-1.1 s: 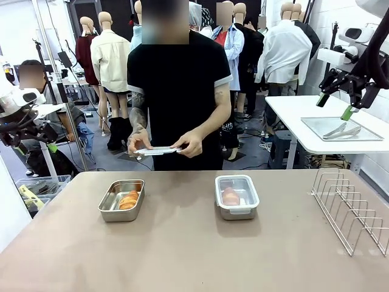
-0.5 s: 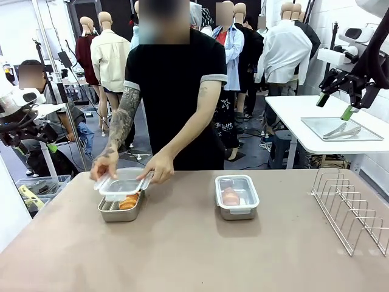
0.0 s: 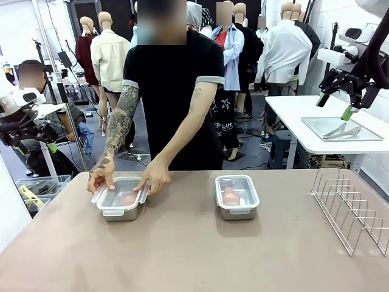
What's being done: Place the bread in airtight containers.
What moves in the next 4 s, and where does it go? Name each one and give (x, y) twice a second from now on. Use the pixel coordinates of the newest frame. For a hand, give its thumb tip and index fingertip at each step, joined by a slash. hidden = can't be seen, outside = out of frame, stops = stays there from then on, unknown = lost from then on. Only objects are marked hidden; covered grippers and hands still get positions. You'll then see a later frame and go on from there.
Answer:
hand on the left: (112, 188)/(94, 192) (114, 188)/(95, 195) (114, 188)/(100, 194) (118, 186)/(109, 191) (122, 183)/(114, 188) (131, 178)/(123, 184) (149, 171)/(144, 175) (154, 170)/(149, 173) (157, 170)/(152, 175)
hand on the right: (134, 190)/(150, 194) (136, 190)/(150, 199) (137, 190)/(146, 204) (122, 202)/(126, 214) (113, 202)/(113, 216) (143, 188)/(143, 202) (215, 171)/(219, 176) (226, 169)/(232, 174) (227, 171)/(233, 176)

